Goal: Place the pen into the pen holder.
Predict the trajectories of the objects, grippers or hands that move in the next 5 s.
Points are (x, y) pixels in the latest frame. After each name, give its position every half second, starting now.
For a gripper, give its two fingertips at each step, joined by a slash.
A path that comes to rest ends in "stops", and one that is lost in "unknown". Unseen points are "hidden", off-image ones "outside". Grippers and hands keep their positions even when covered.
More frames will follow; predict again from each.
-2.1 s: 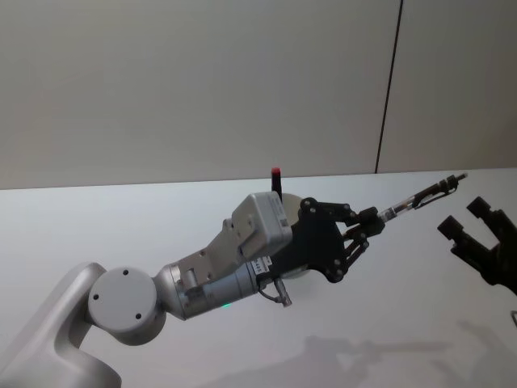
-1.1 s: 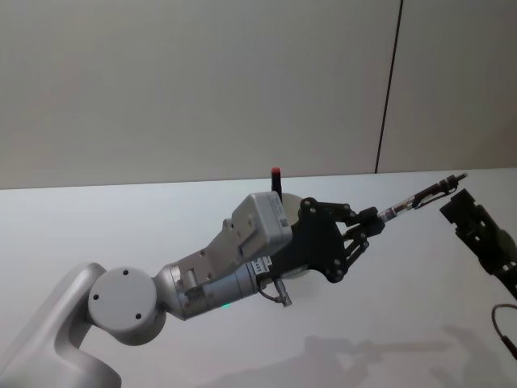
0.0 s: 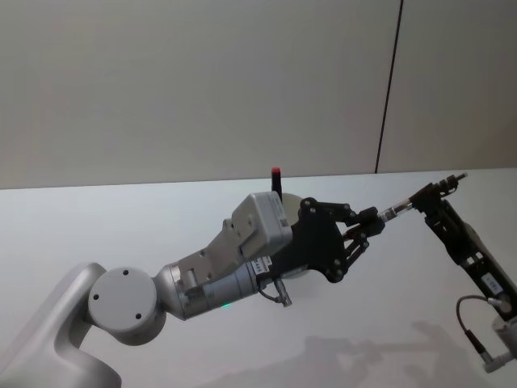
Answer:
black and clear click pen: (404, 208) (404, 208) (404, 208) (404, 208) (404, 208) (404, 208) (404, 207) (404, 207) (403, 208) (414, 197) (417, 187)
robot's left gripper: (371, 214)/(376, 223) (371, 214)/(376, 223) (371, 214)/(376, 223) (371, 214)/(376, 223) (371, 214)/(376, 223) (371, 214)/(376, 223) (371, 214)/(376, 223) (370, 204)/(384, 232) (363, 191)/(391, 246) stops
robot's right gripper: (417, 195)/(425, 188) (425, 197)/(433, 187) (437, 196)/(446, 186) (439, 192)/(448, 184) (429, 187)/(436, 182) (426, 185)/(429, 183) (428, 185)/(430, 184) (430, 185)/(431, 184) (427, 186)/(429, 184) (435, 177)/(438, 175) (436, 166)/(439, 164)

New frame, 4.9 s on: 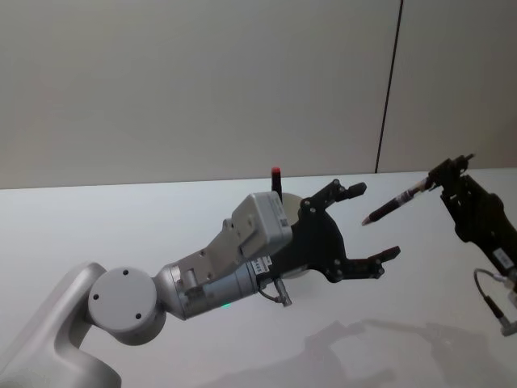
black and clear click pen: (418, 190) (409, 174) (386, 161) (361, 158) (338, 158) (318, 162) (301, 171) (291, 217) stops
robot's right gripper: (437, 169)/(440, 166) (425, 155)/(429, 152) (399, 142)/(403, 139) (372, 138)/(376, 135) (348, 136)/(351, 133) (327, 141)/(331, 138) (306, 149)/(310, 146) (292, 155)/(305, 145) (294, 158)/(318, 140) (310, 156)/(336, 137) (337, 155)/(365, 135)

